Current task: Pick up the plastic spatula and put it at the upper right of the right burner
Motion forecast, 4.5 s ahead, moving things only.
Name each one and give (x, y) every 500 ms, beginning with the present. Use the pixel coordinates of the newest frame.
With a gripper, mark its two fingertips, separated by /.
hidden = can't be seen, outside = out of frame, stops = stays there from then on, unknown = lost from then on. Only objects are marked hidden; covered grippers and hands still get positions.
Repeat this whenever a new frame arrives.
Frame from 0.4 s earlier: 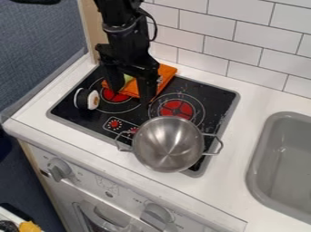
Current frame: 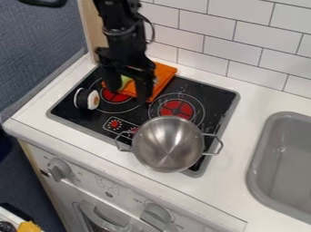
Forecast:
spatula with green handle: (133, 75) (133, 75) (133, 75) (133, 75) (132, 67) (155, 68) (194, 76) (204, 88) (209, 96) (207, 98)
black robot gripper: (114, 92)/(142, 105) (111, 89)/(137, 101) (108, 86)/(132, 97) (110, 87)/(125, 93) (111, 79)/(123, 85) (135, 81)/(149, 87) (177, 91)/(191, 97) (189, 104)/(204, 112) (191, 108)/(214, 119) (182, 102)/(224, 115)

